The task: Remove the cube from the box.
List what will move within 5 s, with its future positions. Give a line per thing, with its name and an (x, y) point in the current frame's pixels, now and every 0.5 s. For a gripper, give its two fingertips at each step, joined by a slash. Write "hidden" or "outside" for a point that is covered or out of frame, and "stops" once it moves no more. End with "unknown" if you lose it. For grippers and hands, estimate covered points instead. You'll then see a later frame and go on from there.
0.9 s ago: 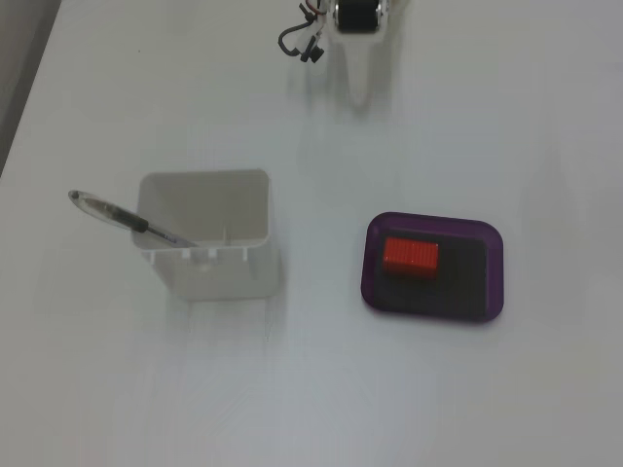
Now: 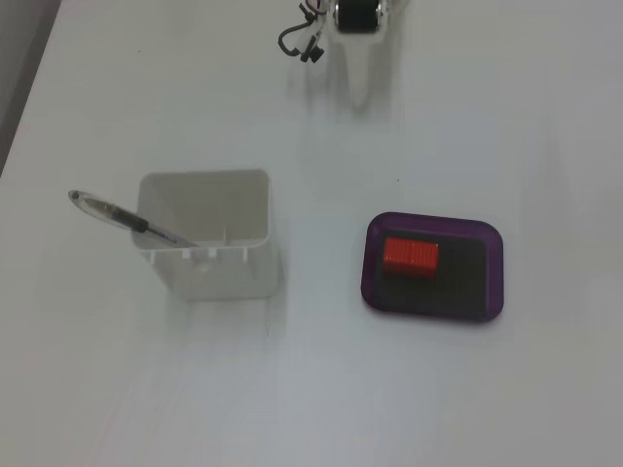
red cube: (411, 259) (411, 259) (411, 259) (411, 259) (411, 259) (411, 259) (411, 259) (411, 259) (412, 251) (415, 237) (411, 179)
gripper: (354, 90)/(354, 91) (354, 90)/(354, 91) (354, 94)/(354, 95) (354, 92)/(353, 92) (353, 86)/(352, 86) (384, 111)/(384, 116) (418, 180)/(416, 203) (419, 230)/(417, 257) (417, 235)/(416, 254) (419, 233)/(419, 239) (428, 155)/(428, 161)

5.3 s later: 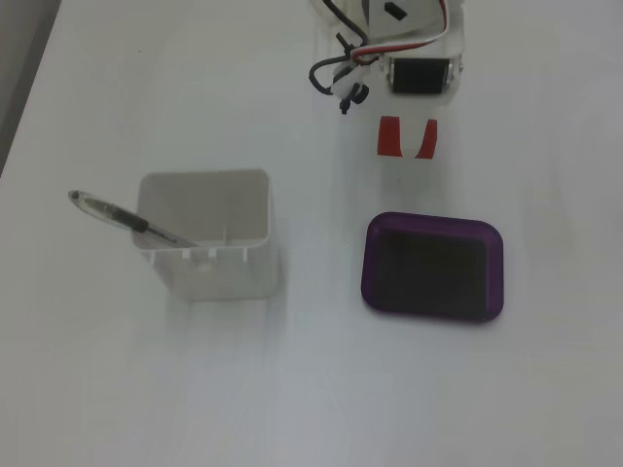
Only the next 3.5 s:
red cube: (408, 137) (394, 155) (392, 159) stops
gripper: (415, 140)/(415, 147) (399, 151)/(399, 157) (397, 154)/(397, 160) (396, 153)/(396, 158) (396, 153)/(397, 168) (399, 133)/(402, 144) (394, 88)/(396, 93) (387, 102)/(388, 107)

